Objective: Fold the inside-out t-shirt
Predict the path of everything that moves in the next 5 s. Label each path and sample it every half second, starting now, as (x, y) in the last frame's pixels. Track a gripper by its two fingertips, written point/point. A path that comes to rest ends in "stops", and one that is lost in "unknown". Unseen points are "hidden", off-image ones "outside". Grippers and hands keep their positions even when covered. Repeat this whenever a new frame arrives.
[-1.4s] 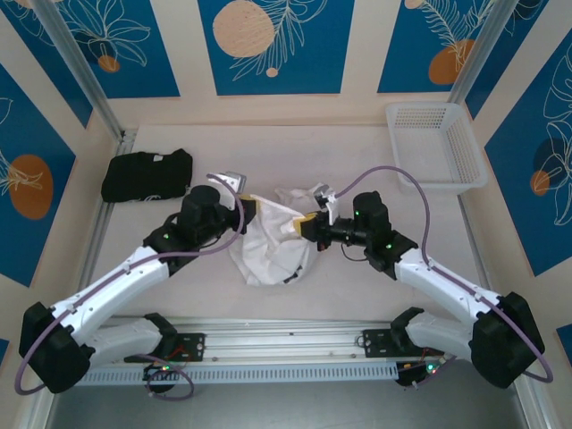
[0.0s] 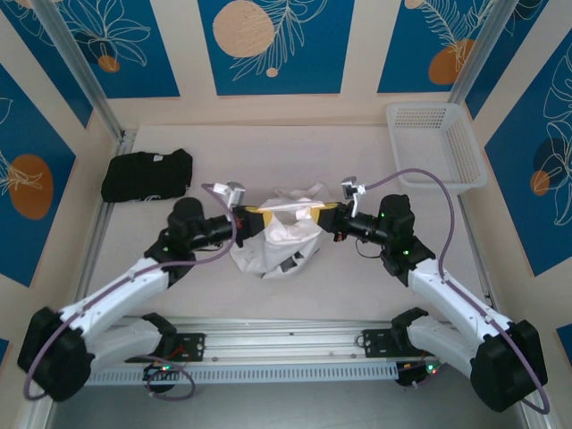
robot's left gripper: (271, 214)/(271, 214) (265, 218)/(265, 218) (264, 220)/(264, 220) (263, 220)/(263, 220) (234, 218)/(241, 220) (255, 225)/(262, 231) (271, 228)/(275, 232) (270, 222)/(270, 222) (274, 207)/(274, 207) (256, 208)/(263, 213) (266, 218)/(276, 225)
robot's right gripper: (312, 210)/(312, 209) (310, 219)/(316, 215) (290, 248)/(297, 237) (283, 239)/(283, 239) (283, 224)/(283, 224) (281, 225)/(281, 225) (282, 224)/(282, 224) (286, 212)/(293, 208) (275, 235)/(288, 218) (284, 222)/(284, 222) (288, 225)/(288, 225)

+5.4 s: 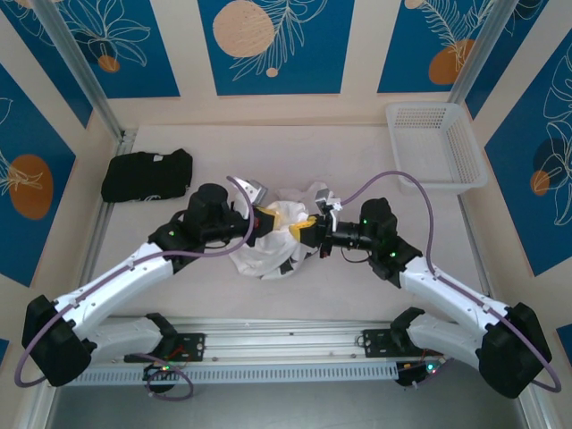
robot's left gripper: (277, 217)/(277, 217) (269, 211)/(269, 211) (266, 209)/(266, 209) (267, 209)/(267, 209) (267, 210)/(267, 210) (268, 212)/(268, 212) (266, 212)/(266, 212) (249, 210)/(253, 212) (241, 225)/(255, 229) (265, 223)/(265, 223) (267, 230)/(267, 231)
robot's right gripper: (291, 227)/(291, 227) (299, 221)/(301, 218) (304, 222)/(312, 215) (296, 233)/(302, 225) (317, 216)/(328, 209) (288, 253)/(296, 236) (294, 227)/(295, 226) (280, 215)/(280, 215) (275, 211)/(275, 211) (297, 206)/(297, 206) (306, 214)/(314, 209)

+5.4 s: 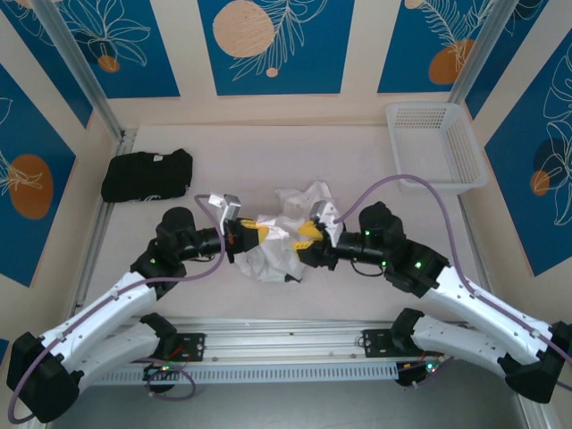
robot's left gripper: (267, 228)/(267, 228) (266, 226)/(266, 226) (263, 224)/(263, 224) (259, 222)/(261, 223) (260, 221)/(260, 221) (261, 224)/(261, 224) (261, 225)/(261, 225) (259, 224)/(262, 227) (255, 225)/(263, 234) (253, 230)/(266, 239) (279, 247)/(291, 258)
robot's right gripper: (292, 244)/(299, 231) (277, 245)/(286, 232) (286, 231)/(286, 231) (286, 250)/(286, 250) (285, 265)/(286, 260) (281, 247)/(287, 233) (275, 233)/(275, 232) (276, 237)/(276, 237) (283, 231)/(283, 231) (300, 234)/(300, 234) (317, 247)/(317, 247)

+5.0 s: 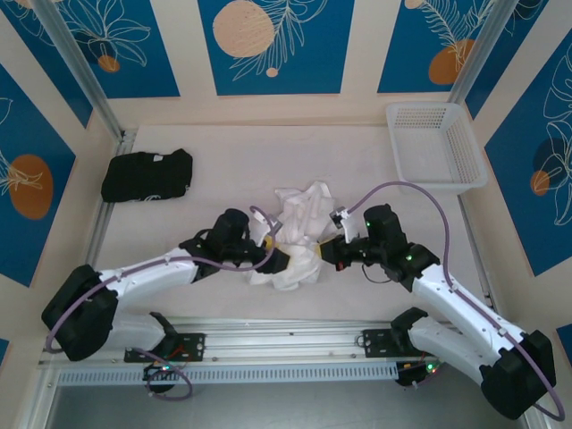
robot's left gripper: (279, 247)/(291, 258) (280, 251)/(293, 268) (279, 247)/(281, 249) (246, 240)/(246, 240) (228, 269)/(240, 273) (241, 252)/(258, 261) (256, 260)/(259, 262) (256, 257)/(260, 259) (263, 255)/(272, 261) (268, 258)/(277, 266) (283, 251)/(291, 266)
robot's right gripper: (317, 248)/(317, 248) (327, 237)/(327, 237) (333, 230)/(333, 230) (315, 232)/(315, 232) (306, 269)/(306, 269) (306, 274)/(308, 274) (314, 265)/(320, 264) (304, 260)/(309, 259) (301, 264)/(306, 263) (299, 264)/(299, 264) (292, 253)/(292, 253)

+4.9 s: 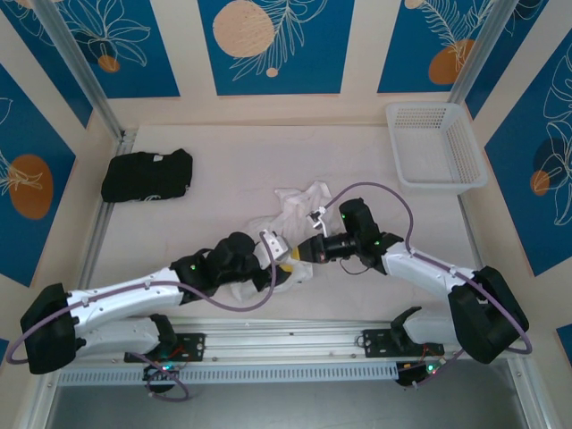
white t-shirt: (282, 242) (282, 241) (281, 240) (273, 241) (268, 240) (264, 209) (261, 226) (258, 245) (255, 244) (251, 242) (247, 240)
robot's left gripper: (282, 254)/(290, 268) (287, 251)/(294, 265) (267, 250)/(267, 250) (216, 225)/(216, 225) (209, 224)/(209, 224) (169, 154)/(169, 154) (175, 179)/(175, 179) (182, 195)/(182, 195) (181, 196)/(181, 196) (155, 190)/(155, 190) (167, 192)/(167, 192)
robot's right gripper: (292, 254)/(292, 254) (292, 249)/(292, 249) (308, 235)/(315, 235) (304, 224)/(318, 222) (301, 209)/(303, 209) (371, 147)/(371, 147) (325, 237)/(336, 237) (307, 271)/(318, 269) (300, 262)/(306, 259) (320, 229)/(326, 228) (301, 268)/(310, 261)

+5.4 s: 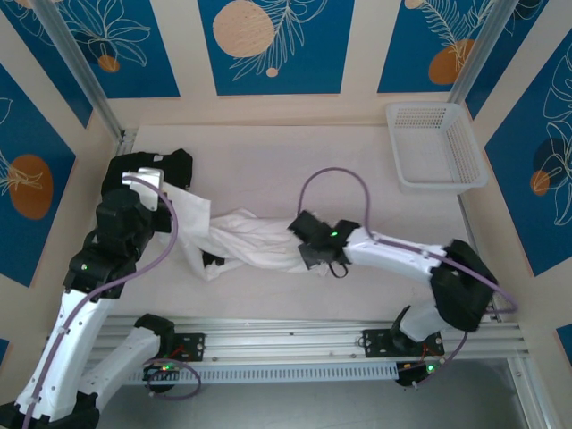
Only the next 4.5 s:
white t-shirt: (245, 238) (245, 235) (245, 234) (245, 234) (245, 234) (240, 222) (234, 210) (239, 176) (250, 127) (246, 192)
robot's left gripper: (159, 192)/(159, 192) (158, 192)/(158, 192) (165, 195)/(165, 195) (168, 196)/(168, 196) (169, 196)/(169, 196) (168, 188)/(168, 188) (21, 142)/(21, 142) (157, 56)/(157, 56) (86, 77)/(86, 77) (66, 42)/(66, 42)
robot's right gripper: (316, 249)/(316, 249) (293, 232)/(293, 232) (314, 211)/(320, 211) (303, 237)/(313, 234) (306, 235)/(310, 234) (337, 185)/(337, 185) (452, 142)/(452, 142) (414, 82)/(414, 82) (449, 95)/(449, 95) (473, 86)/(473, 86)

